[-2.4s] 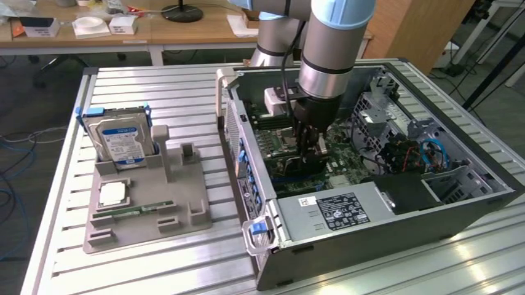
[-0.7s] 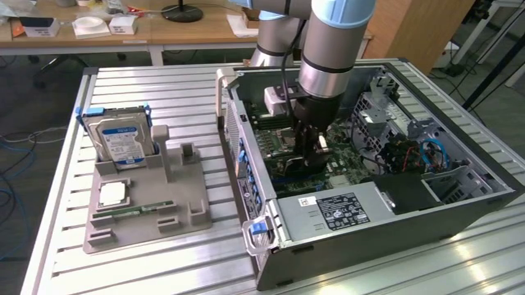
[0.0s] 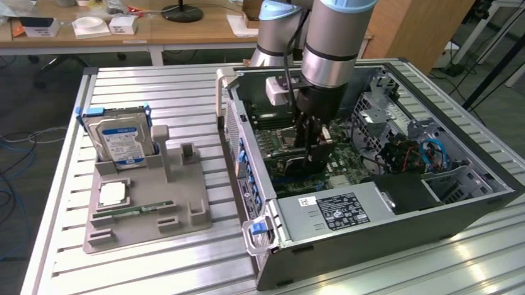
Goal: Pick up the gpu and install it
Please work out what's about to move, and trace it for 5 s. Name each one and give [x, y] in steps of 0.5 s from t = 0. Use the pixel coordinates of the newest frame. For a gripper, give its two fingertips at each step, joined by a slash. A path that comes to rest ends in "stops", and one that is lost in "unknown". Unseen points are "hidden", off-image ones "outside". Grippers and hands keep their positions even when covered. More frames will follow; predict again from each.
gripper: [299, 147]/[308, 164] [301, 149]/[307, 160] [303, 152]/[305, 157] [304, 154]/[304, 155] [304, 154]/[304, 155] [304, 154]/[304, 155] [304, 155]/[304, 155] [303, 157]/[303, 158] [302, 159]/[302, 159] [303, 158]/[303, 158] [303, 151]/[303, 151]

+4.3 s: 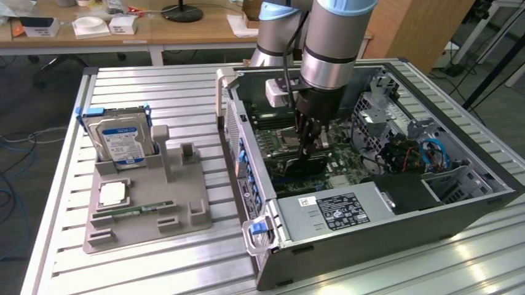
gripper: [302, 159]/[302, 159] [304, 153]/[304, 153] [296, 151]/[296, 151] [285, 152]/[285, 152] [274, 153]/[274, 153] [264, 151]/[264, 152] stops

